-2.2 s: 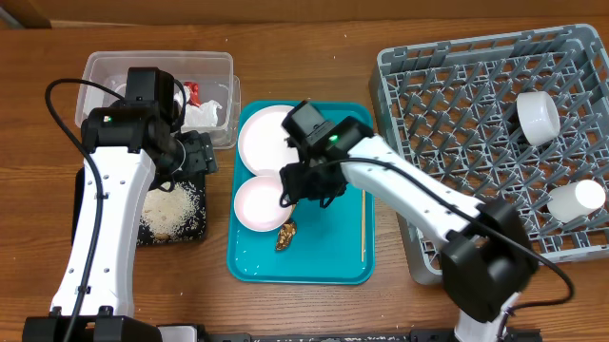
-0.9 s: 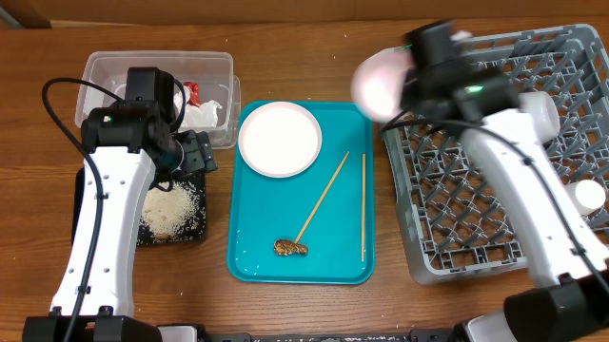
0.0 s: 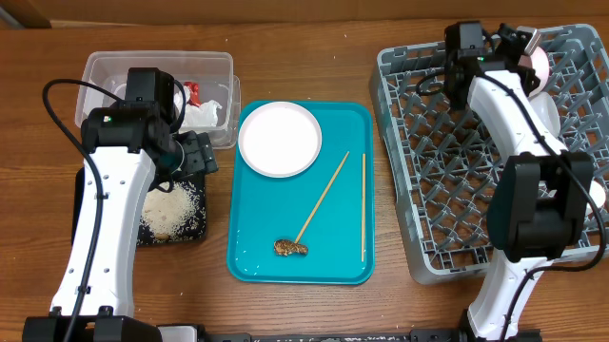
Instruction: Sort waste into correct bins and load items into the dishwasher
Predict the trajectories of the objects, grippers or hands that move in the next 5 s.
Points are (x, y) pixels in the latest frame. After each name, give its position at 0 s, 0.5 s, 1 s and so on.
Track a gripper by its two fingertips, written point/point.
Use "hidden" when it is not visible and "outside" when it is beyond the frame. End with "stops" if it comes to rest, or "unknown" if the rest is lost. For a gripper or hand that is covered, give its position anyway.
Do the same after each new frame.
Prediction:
small pink bowl: (533, 69) (505, 79) (484, 91) (480, 93) stops
brown food scrap: (290, 248) (290, 248) (290, 248) (290, 248) hidden hidden hidden hidden hidden (129, 220) (126, 220)
robot's left gripper: (165, 178)/(209, 165) (165, 177)/(209, 164) (166, 178)/(210, 164) (215, 187)/(259, 186) (268, 226)/(306, 247) (266, 241)/(295, 257) (279, 245)/(287, 250) (253, 214)/(261, 215) (163, 193)/(170, 190) (131, 216)/(137, 211) (115, 211)/(139, 193)
robot's right gripper: (537, 87)/(538, 87) (502, 104)/(507, 104) (484, 93)/(524, 108) (490, 117)/(544, 142) (484, 116)/(537, 141) stops

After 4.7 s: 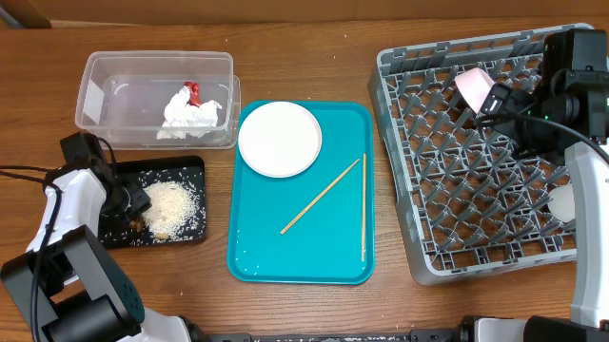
wooden chopstick: (364, 207) (364, 207) (364, 207) (364, 207) (364, 207) (364, 207) (364, 207) (362, 207) (357, 209) (352, 210) (365, 188)
robot's left gripper: (126, 223)/(144, 209) (126, 162)/(153, 147) (223, 161)/(255, 162) (199, 177)/(238, 170) (179, 184)/(219, 171) (163, 191)/(204, 173) stops
robot's right gripper: (484, 117)/(536, 142) (483, 117)/(536, 142) (463, 117)/(513, 138) (363, 148)/(410, 150) (327, 179)/(371, 181) (339, 208)/(378, 210) (352, 209)/(388, 211) (332, 201)/(368, 201) (334, 212)/(368, 213) (347, 217)/(355, 218) (352, 226)/(352, 226)

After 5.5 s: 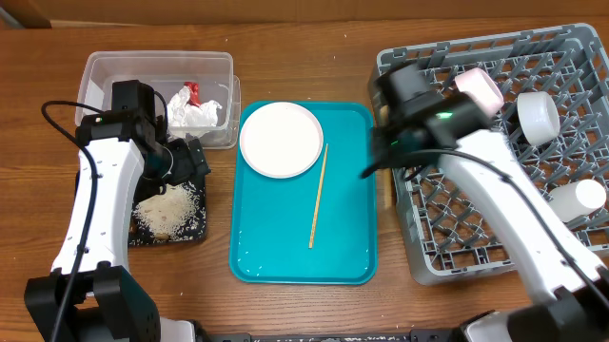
wooden chopstick: (385, 158) (430, 159) (420, 184) stops
wooden chopstick: (319, 196) (319, 196) (319, 196) (319, 196) (319, 196) (328, 198) (366, 184) (426, 137) (414, 157) (418, 171) (418, 171)
robot's right gripper: (389, 154)/(389, 154) (431, 169)/(432, 169) (420, 184)/(435, 183) (349, 142)/(373, 137) (311, 196)/(335, 193) (329, 207)/(331, 207) (360, 181)/(360, 181) (428, 145)/(428, 145) (419, 166)/(430, 164) (345, 107)/(369, 104) (312, 145)/(335, 144)

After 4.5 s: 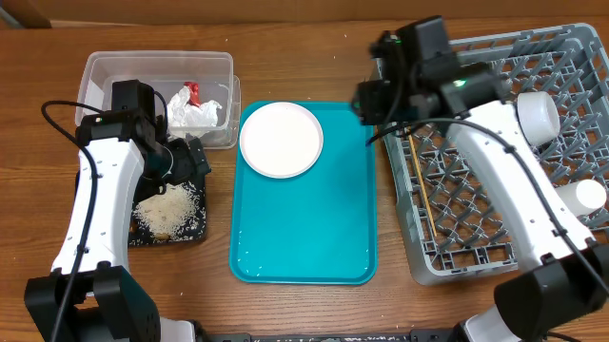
pale pink plate: (282, 140) (282, 140) (303, 151) (317, 163) (345, 102) (435, 61) (457, 78) (445, 102) stops
robot's left gripper: (161, 190)/(205, 170) (161, 190)/(205, 170) (161, 190)/(205, 170) (161, 190)/(205, 170) (161, 190)/(206, 171) (161, 190)/(206, 170) (161, 189)/(206, 170) (161, 189)/(206, 170) (171, 187)/(215, 169) (209, 206)/(255, 202) (196, 207)/(246, 204)
robot's right gripper: (345, 107)/(369, 104) (312, 145)/(335, 144) (340, 166)/(354, 166) (358, 168)/(359, 168) (386, 102)/(386, 102) (502, 61)/(503, 61) (488, 100)/(489, 100) (466, 115)/(492, 120) (479, 88)/(526, 107) (450, 148)/(498, 163) (450, 164)/(499, 176)

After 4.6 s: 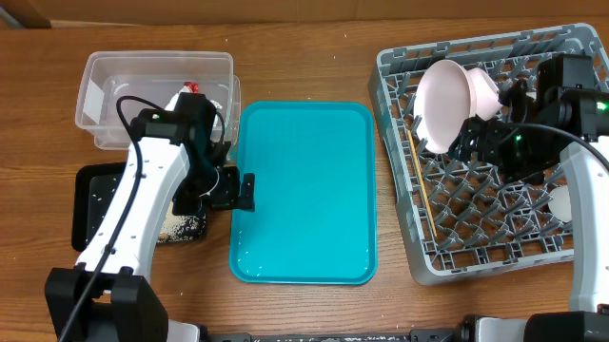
robot's left gripper: (205, 215)/(252, 210) (189, 200)/(240, 199) (155, 222)/(213, 221) (157, 242)/(214, 240) (157, 242)/(214, 240) (157, 243)/(214, 240) (157, 243)/(214, 240) (157, 243)/(214, 240) (157, 243)/(214, 240) (158, 243)/(214, 240) (169, 212)/(221, 210)
robot's right gripper: (450, 154)/(498, 169) (452, 172)/(502, 181) (461, 185)/(515, 189) (461, 185)/(515, 189) (447, 200)/(502, 193) (441, 195)/(497, 181) (426, 197)/(475, 185) stops

